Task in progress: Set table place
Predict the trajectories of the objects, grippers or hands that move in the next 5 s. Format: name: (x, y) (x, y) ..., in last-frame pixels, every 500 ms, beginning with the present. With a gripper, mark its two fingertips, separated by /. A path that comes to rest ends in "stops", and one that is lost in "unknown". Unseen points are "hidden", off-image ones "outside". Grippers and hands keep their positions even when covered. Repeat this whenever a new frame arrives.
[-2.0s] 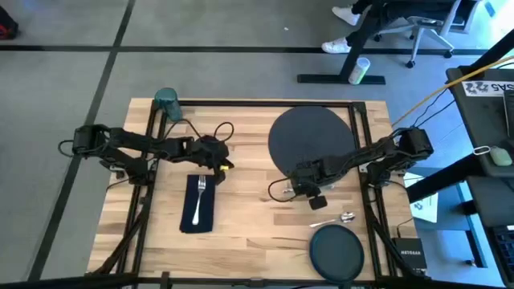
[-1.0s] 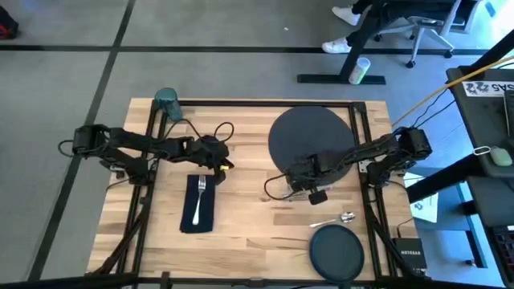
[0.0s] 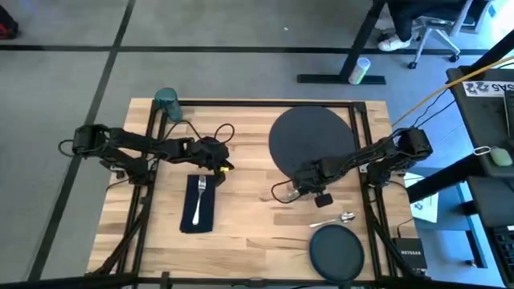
silver table knife: (311, 190) (310, 188) (310, 188) (309, 189) (301, 193) (292, 195) (296, 194) (299, 191) (302, 180) (305, 169) (304, 170)
right gripper: (310, 186)/(313, 196) (309, 185)/(312, 194) (308, 186)/(311, 195) (308, 187)/(311, 196) (304, 189)/(307, 197) (300, 189)/(303, 197) (303, 190)/(305, 195) (304, 188)/(306, 192) (305, 178)/(306, 181) (305, 167)/(307, 171) (306, 167)/(308, 171)

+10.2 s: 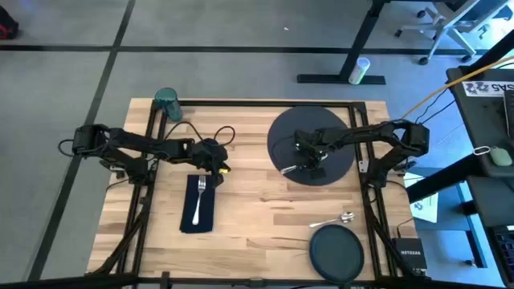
silver table knife: (304, 164) (310, 165) (313, 166) (314, 167) (315, 169) (318, 173) (319, 174) (319, 174) (318, 175) (317, 176) (308, 180)
round dark placemat: (311, 146) (311, 146) (311, 146) (311, 146) (312, 147) (312, 150) (312, 151) (312, 151) (311, 152) (308, 153) (288, 162)
right gripper: (308, 161)/(310, 164) (314, 162)/(315, 165) (317, 163)/(318, 166) (318, 164)/(320, 167) (320, 165)/(322, 168) (323, 169)/(325, 172) (324, 168)/(327, 174) (313, 156)/(316, 163) (302, 152)/(304, 158) (296, 157)/(298, 161) (279, 168)/(281, 171)

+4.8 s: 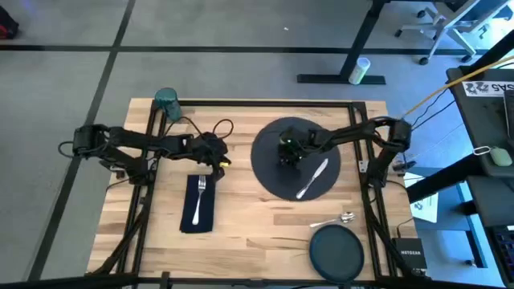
silver table knife: (312, 178) (305, 183) (303, 186) stops
round dark placemat: (296, 159) (283, 167) (280, 172) (278, 174) (278, 177) (277, 181) (274, 183) stops
left gripper: (223, 169)/(220, 171) (224, 169)/(221, 171) (227, 170)/(224, 172) (231, 171)/(228, 173) (233, 177)/(229, 180) (232, 184)/(229, 186) stops
right gripper: (286, 164)/(288, 167) (275, 175)/(278, 178) (273, 179)/(275, 183) (273, 180)/(275, 184) (281, 175)/(284, 180) (294, 179)/(297, 185) (305, 200)/(308, 207) (308, 212)/(312, 219) stops

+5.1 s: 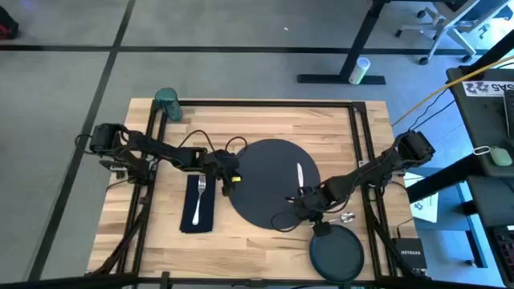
right gripper: (308, 214)/(312, 219) (308, 213)/(312, 218) (308, 213)/(312, 217) (308, 212)/(312, 217) (308, 211)/(312, 216) (307, 210)/(311, 215) (307, 208)/(311, 213) (306, 205)/(310, 211) (311, 209)/(315, 215) (322, 220)/(328, 228) (324, 224)/(330, 232)

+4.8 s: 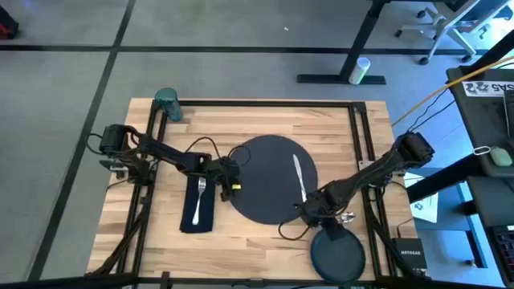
dark teal plate: (338, 255) (338, 256) (338, 256) (338, 256) (339, 255) (341, 252) (315, 226) (290, 199) (278, 181) (274, 184) (267, 181)
left gripper: (232, 189)/(229, 192) (232, 189)/(229, 192) (232, 189)/(229, 192) (232, 190)/(229, 193) (233, 194)/(230, 196) (235, 201)/(232, 204) (229, 201)/(226, 204) (223, 201)/(220, 203) stops
right gripper: (324, 223)/(329, 231) (324, 224)/(330, 232) (325, 225)/(330, 233) (326, 227)/(331, 234) (328, 227)/(331, 232) (330, 226)/(333, 230) (310, 199)/(312, 203) (290, 173)/(291, 177) (275, 156)/(276, 160) (271, 159)/(271, 163) (266, 157)/(267, 161)

